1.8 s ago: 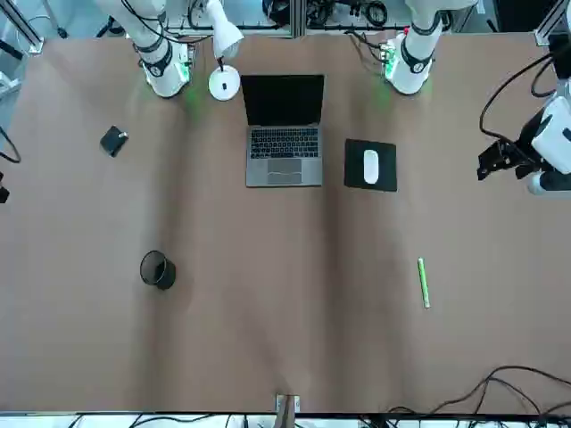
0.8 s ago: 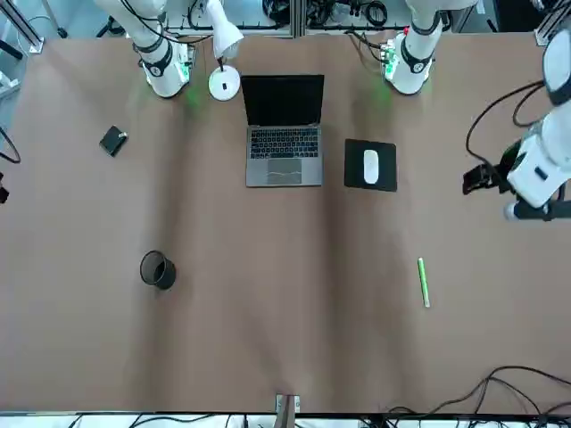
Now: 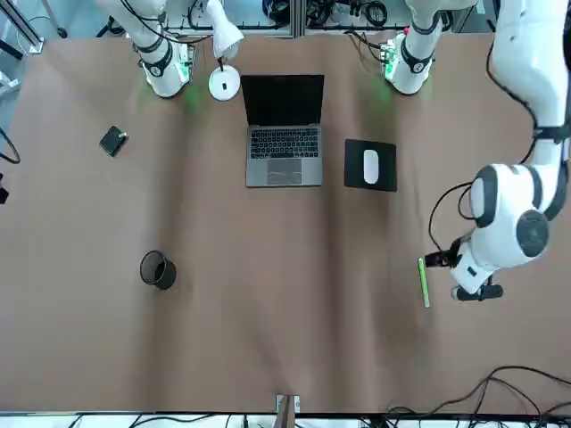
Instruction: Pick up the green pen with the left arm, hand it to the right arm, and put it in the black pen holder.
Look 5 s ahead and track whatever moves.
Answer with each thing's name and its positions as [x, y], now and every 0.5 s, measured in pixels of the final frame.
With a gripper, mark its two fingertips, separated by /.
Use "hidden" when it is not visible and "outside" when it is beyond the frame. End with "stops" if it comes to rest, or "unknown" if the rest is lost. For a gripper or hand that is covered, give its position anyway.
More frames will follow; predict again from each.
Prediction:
green pen: [424, 283] [424, 283] [424, 283] [424, 283] [428, 293] [424, 303] [385, 269] [346, 235] [309, 205] [285, 189] [283, 189]
left gripper: [4, 202]/[1, 200] [6, 203]/[2, 201] [29, 207]/[25, 203] [42, 209]/[37, 205] [66, 204]/[62, 201] [117, 221]/[105, 221] [160, 222]/[150, 221] [204, 222]/[194, 222] [239, 217]/[231, 214] [259, 207]/[254, 200] [266, 208]/[262, 198]
right gripper: [426, 264]/[436, 260] [413, 267]/[427, 265] [412, 266]/[427, 264] [418, 266]/[424, 265] [420, 273]/[426, 272] [420, 282]/[427, 281] [389, 255]/[394, 252] [358, 229]/[360, 223] [326, 204]/[326, 196] [302, 191]/[302, 182] [298, 190]/[299, 181]

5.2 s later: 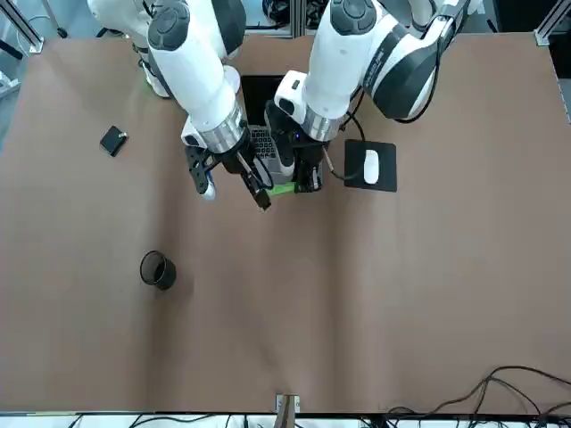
green pen: [283, 188] [283, 188] [282, 189] [269, 197] [232, 219] [178, 235] [153, 269] [153, 275] [153, 274] [154, 273] [157, 272]
left gripper: [266, 209]/[262, 198] [265, 205]/[262, 198] [265, 206]/[262, 199] [255, 215]/[251, 207] [219, 241]/[219, 230] [171, 254]/[170, 243] [147, 291]/[147, 278] [145, 294]/[147, 282] [145, 294]/[147, 282] [146, 295]/[149, 280] [149, 296]/[151, 276]
right gripper: [297, 190]/[299, 181] [297, 190]/[299, 181] [296, 191]/[298, 182] [306, 200]/[308, 183] [342, 203]/[344, 185] [395, 181]/[393, 168] [440, 183]/[442, 168] [481, 188]/[484, 173] [484, 174]/[487, 159] [483, 171]/[486, 157] [480, 175]/[482, 162]

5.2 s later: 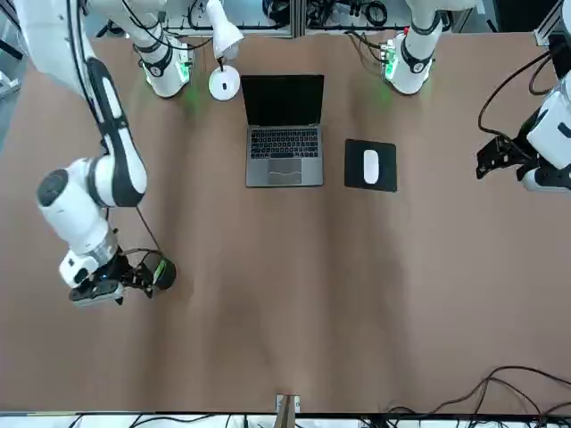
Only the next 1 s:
left gripper: [150, 297]/[152, 275] [110, 249]/[108, 226] [78, 211]/[75, 189]

